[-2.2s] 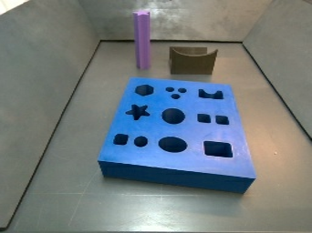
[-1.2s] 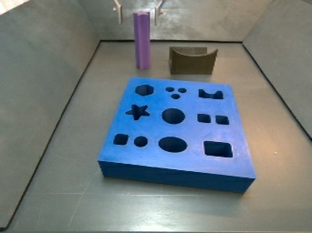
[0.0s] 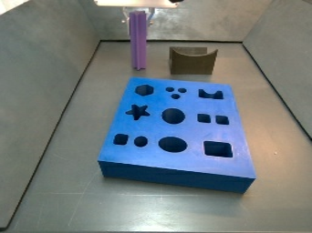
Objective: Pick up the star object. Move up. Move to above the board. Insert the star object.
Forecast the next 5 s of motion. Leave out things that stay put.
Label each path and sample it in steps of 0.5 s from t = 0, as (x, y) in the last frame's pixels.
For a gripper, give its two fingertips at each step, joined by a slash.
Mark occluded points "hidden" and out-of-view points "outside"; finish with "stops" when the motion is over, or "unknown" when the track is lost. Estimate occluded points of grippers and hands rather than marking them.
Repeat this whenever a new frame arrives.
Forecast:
purple star peg: (138, 40) (137, 36) (137, 21) (137, 9) (135, 3) (134, 4) (136, 7) (144, 11) (152, 15) (151, 19) (148, 27)
gripper: (145, 36)/(132, 36) (145, 32)/(131, 31) (145, 14)/(131, 14) outside outside outside outside outside outside outside outside

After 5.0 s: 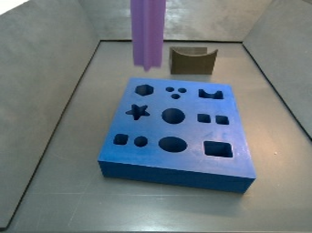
purple star peg: (148, 27) (143, 40) (138, 54) (137, 67) (136, 74) (133, 80) (130, 85) (128, 89) (126, 92) (125, 92) (129, 91)
blue board with shaped holes: (176, 130) (176, 130) (176, 130) (176, 130) (176, 131) (173, 131) (171, 130) (169, 129) (168, 129) (166, 128) (169, 128)
gripper: outside (163, 8)/(137, 6) (157, 30)/(133, 27) (156, 48)/(133, 45) (153, 50)/(130, 48) (150, 59)/(128, 57) (147, 66)/(126, 65) (143, 71)/(123, 70) (141, 74)/(121, 74) (140, 75)/(121, 74) (144, 74)/(124, 73)

